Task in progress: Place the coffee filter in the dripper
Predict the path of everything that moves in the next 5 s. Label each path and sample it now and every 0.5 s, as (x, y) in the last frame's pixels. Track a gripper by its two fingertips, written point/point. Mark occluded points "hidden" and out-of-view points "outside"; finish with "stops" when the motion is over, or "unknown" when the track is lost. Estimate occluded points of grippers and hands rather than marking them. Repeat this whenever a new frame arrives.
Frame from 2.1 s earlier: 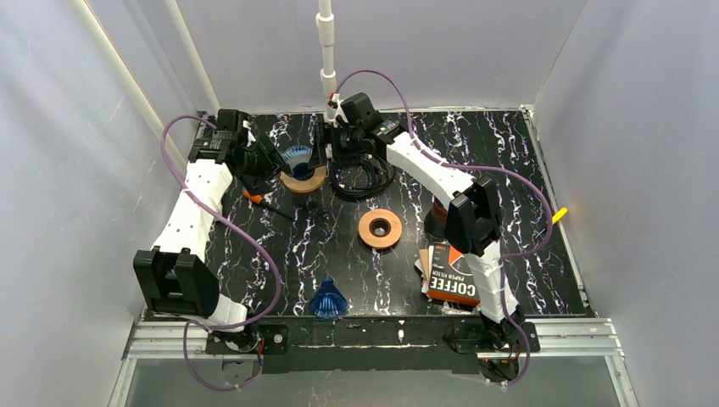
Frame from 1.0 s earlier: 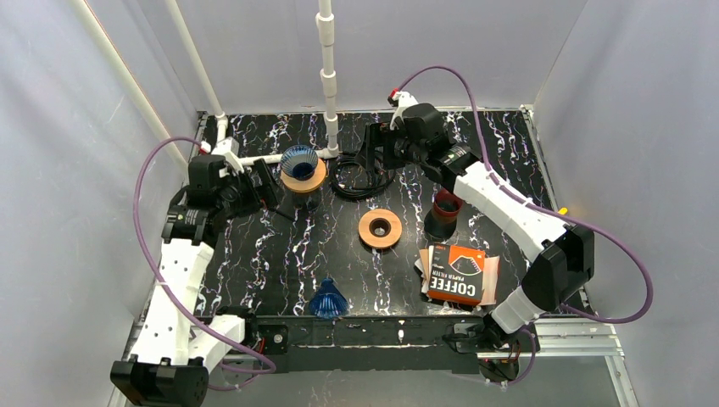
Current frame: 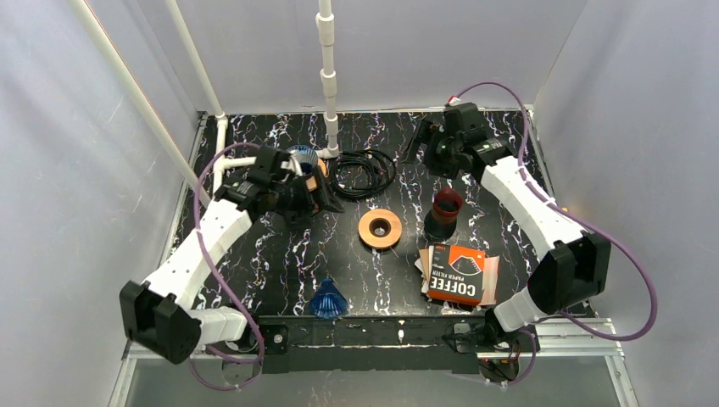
white paper coffee filter: (443, 269) (443, 269) (443, 269) (434, 265) (428, 262) stops
orange and black coffee filter box: (457, 274) (457, 274) (457, 274) (448, 270) (441, 269) stops
brown paper coffee filter: (438, 270) (438, 270) (438, 270) (429, 267) (423, 265) stops
robot's left gripper: (317, 224)/(343, 209) (363, 219)/(390, 211) (380, 222)/(405, 208) (385, 228)/(407, 212) (390, 241)/(410, 227) (391, 240)/(410, 227) (391, 239)/(409, 227) (391, 238)/(409, 227) (400, 239)/(412, 231) (401, 239)/(412, 232) (407, 243)/(415, 238)
robot's right gripper: (402, 160)/(429, 171) (457, 172)/(484, 191) (484, 222)/(507, 248) (473, 249)/(491, 276) (460, 246)/(473, 272) (461, 229)/(479, 254) (458, 230)/(474, 250) (454, 236)/(468, 254) (453, 242)/(467, 259) stops

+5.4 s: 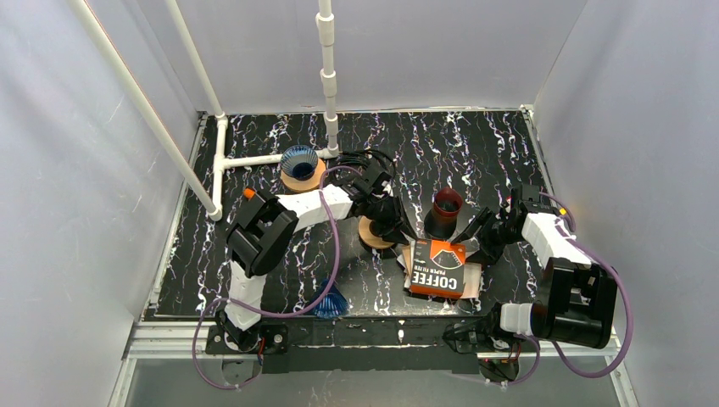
white paper coffee filter: (426, 262) (426, 262) (425, 262) (425, 261) (424, 261) (424, 261) (424, 261) (424, 261) (424, 261) (417, 257) (405, 250)
brown paper coffee filter: (421, 265) (421, 265) (421, 265) (421, 265) (421, 265) (421, 265) (421, 265) (421, 265) (421, 265) (414, 265) (402, 265)
robot's right gripper: (453, 243)/(466, 259) (453, 243)/(466, 259) (453, 244)/(466, 260) (453, 244)/(466, 260) (453, 243)/(466, 259) (454, 234)/(469, 250) (454, 235)/(469, 251) (454, 235)/(469, 252) (454, 234)/(469, 251) (457, 206)/(476, 227) (469, 181)/(491, 201)

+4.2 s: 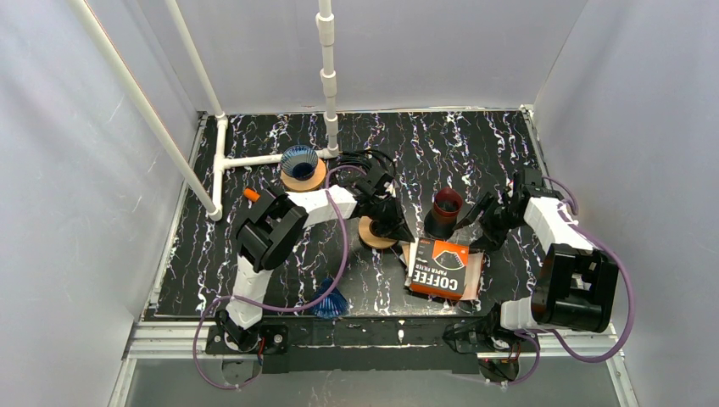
white paper coffee filter: (424, 261) (412, 254) (401, 247) (387, 227) (372, 190) (348, 167) (337, 162) (332, 167) (334, 178) (334, 176) (336, 169)
brown paper coffee filter: (421, 265) (410, 265) (398, 265) stops
robot's left gripper: (413, 241)/(414, 241) (407, 232)/(408, 232) (400, 231)/(402, 230) (393, 211)/(394, 211) (370, 171)/(370, 170) (343, 146)/(344, 146) (330, 135)/(331, 136) (323, 156)/(324, 158) (324, 169)/(325, 171) (325, 170)/(325, 171) (326, 160)/(327, 161)
robot's right gripper: (455, 228)/(470, 245) (460, 193)/(480, 214) (475, 174)/(498, 193) (493, 143)/(519, 159) (488, 130)/(516, 140) (442, 131)/(465, 132) (387, 148)/(404, 138) (371, 156)/(384, 140) (354, 170)/(362, 152) (346, 168)/(352, 154) (341, 161)/(346, 150)

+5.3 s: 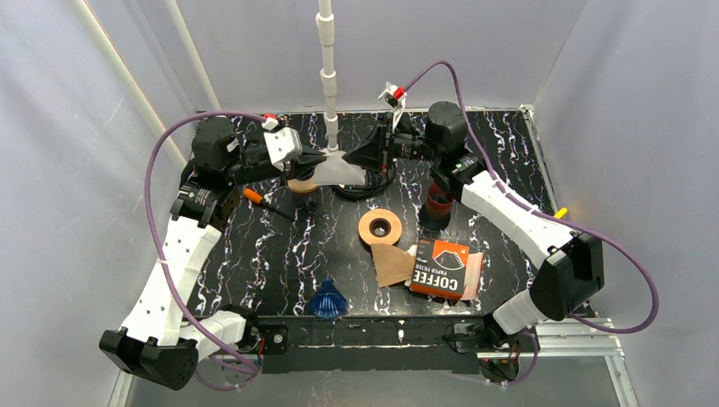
white paper coffee filter: (338, 170) (342, 169) (357, 159) (353, 155) (336, 149) (319, 147) (309, 148) (305, 152) (303, 153) stops
robot's left gripper: (326, 155)/(327, 157) (312, 129)/(332, 166) (293, 128)/(324, 149) (283, 153)/(316, 160) (272, 162)/(306, 155) (265, 164)/(297, 149) (264, 160)/(296, 144) (270, 161)/(300, 142) (281, 161)/(303, 143) (278, 164)/(296, 152) (275, 164)/(286, 156)
robot's right gripper: (342, 156)/(342, 156) (344, 155)/(344, 155) (360, 147)/(360, 147) (354, 144)/(354, 144) (338, 141)/(338, 141) (320, 136)/(320, 136) (312, 138)/(312, 138) (309, 141)/(309, 141) stops

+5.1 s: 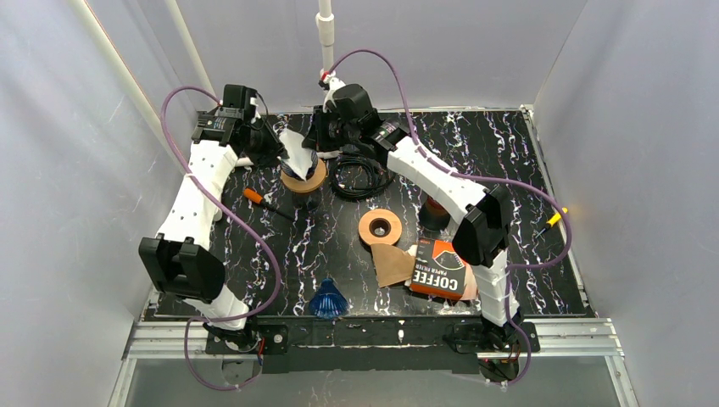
robot's right gripper: (303, 144)/(303, 144) (290, 149)/(301, 144) (298, 159)/(314, 151) (303, 156)/(318, 149) (308, 148)/(323, 143) (308, 146)/(326, 141) (313, 145)/(330, 142) (314, 143)/(328, 143) (313, 153)/(325, 153) (312, 156)/(319, 157) (311, 157)/(318, 158)

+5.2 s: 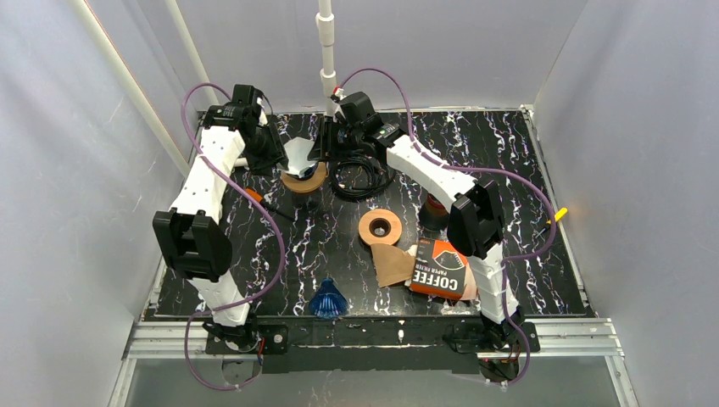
robot's left gripper: (272, 174)/(286, 168) (268, 170)/(289, 160) (265, 169)/(290, 157) (263, 172)/(286, 160) (263, 170)/(288, 158) (263, 147)/(289, 133) (258, 143)/(287, 129) (267, 152)/(293, 139) (287, 176)/(307, 157) (269, 187)/(296, 171) (256, 187)/(287, 172)
robot's right gripper: (309, 157)/(320, 158) (307, 156)/(324, 157) (307, 146)/(326, 146) (313, 149)/(331, 148) (313, 150)/(332, 148) (312, 125)/(331, 121) (337, 133)/(359, 128) (370, 151)/(397, 146) (376, 184)/(403, 178) (382, 217)/(408, 209) (384, 225)/(406, 217)

